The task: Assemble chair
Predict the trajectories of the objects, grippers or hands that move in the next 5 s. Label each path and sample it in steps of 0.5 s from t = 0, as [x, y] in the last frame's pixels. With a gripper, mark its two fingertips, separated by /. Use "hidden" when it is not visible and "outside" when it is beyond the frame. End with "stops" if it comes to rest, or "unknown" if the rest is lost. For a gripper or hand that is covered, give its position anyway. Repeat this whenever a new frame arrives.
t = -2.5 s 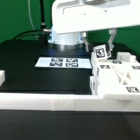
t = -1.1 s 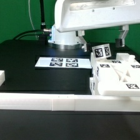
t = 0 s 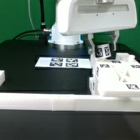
white chair assembly: [119, 77] [117, 76] [117, 77] [117, 77] [118, 78] [118, 78] [117, 78] stops
gripper: [94, 53]/[110, 51] [97, 53]/[107, 51] [95, 54]/[107, 52] [95, 53]/[108, 53] [95, 54]/[105, 53] [96, 54]/[103, 54] [95, 54]/[98, 54] [94, 53]/[103, 53] [92, 53]/[110, 50] [90, 53]/[118, 51] [87, 55]/[116, 52]

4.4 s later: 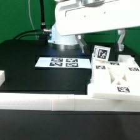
white tagged cube nut: [101, 53] [101, 53] [101, 53] [101, 52] [102, 52] [103, 53] [104, 53] stops
white chair assembly: [116, 78] [117, 78] [117, 78] [118, 78] [119, 78] [120, 78] stops
gripper: [89, 53]/[116, 51] [88, 54]/[117, 51] [91, 56]/[109, 53] [94, 55]/[106, 54] [98, 55]/[110, 55] [99, 55]/[109, 55] [99, 55]/[111, 55] [97, 54]/[123, 53] [92, 55]/[122, 52] [88, 57]/[116, 53] [92, 56]/[119, 50]

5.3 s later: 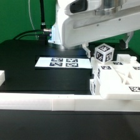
gripper: [94, 55]/[120, 48] [92, 54]/[119, 47] [87, 54]/[114, 47] [94, 52]/[106, 49] [94, 52]/[107, 49] [95, 51]/[108, 50] [96, 49]/[108, 51] [99, 48]/[108, 53] [98, 47]/[109, 54] [93, 47]/[117, 54] [96, 50]/[125, 51]

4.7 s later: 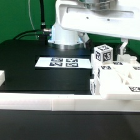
gripper: [91, 48]/[118, 53] [94, 52]/[124, 50] [95, 52]/[122, 45] [95, 53]/[120, 46] [94, 56]/[120, 50] [100, 56]/[112, 53] [100, 56]/[112, 54] [99, 55]/[112, 54] [99, 54]/[112, 55] [98, 54]/[111, 55] [101, 52]/[110, 54]

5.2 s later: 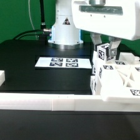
white tagged cube nut: [106, 53] [106, 58] [106, 64] [105, 67] [105, 67] [105, 66] [103, 65] [101, 64] [98, 56] [96, 51] [96, 50]
white chair assembly: [122, 79] [121, 84] [120, 89] [120, 93] [120, 93] [119, 92] [117, 91] [115, 89] [112, 81] [111, 74] [112, 73]
gripper: [101, 52]/[110, 55] [96, 51]/[118, 56] [93, 53]/[121, 55] [83, 52]/[113, 52] [77, 51]/[106, 52] [76, 51]/[104, 51] [72, 48]/[99, 48] [73, 48]/[99, 48] [73, 46]/[97, 46] [72, 53]/[96, 53] [75, 53]/[99, 53]

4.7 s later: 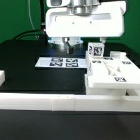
white tagged cube nut: [96, 50] [96, 50] [96, 50] [96, 50] [96, 50] [93, 50] [94, 50] [95, 50] [97, 50] [99, 49] [100, 50]
white chair assembly: [112, 72] [112, 73] [112, 73] [112, 73] [112, 73] [109, 73] [110, 73] [111, 73] [112, 73] [115, 72] [116, 72]
gripper: [73, 54]/[96, 54] [79, 50]/[103, 50] [82, 46]/[107, 45] [85, 51]/[111, 51] [81, 53]/[107, 53] [87, 53]/[98, 53] [87, 53]/[99, 53] [90, 53]/[101, 53] [94, 52]/[103, 53] [99, 52]/[105, 53] [102, 51]/[105, 53]

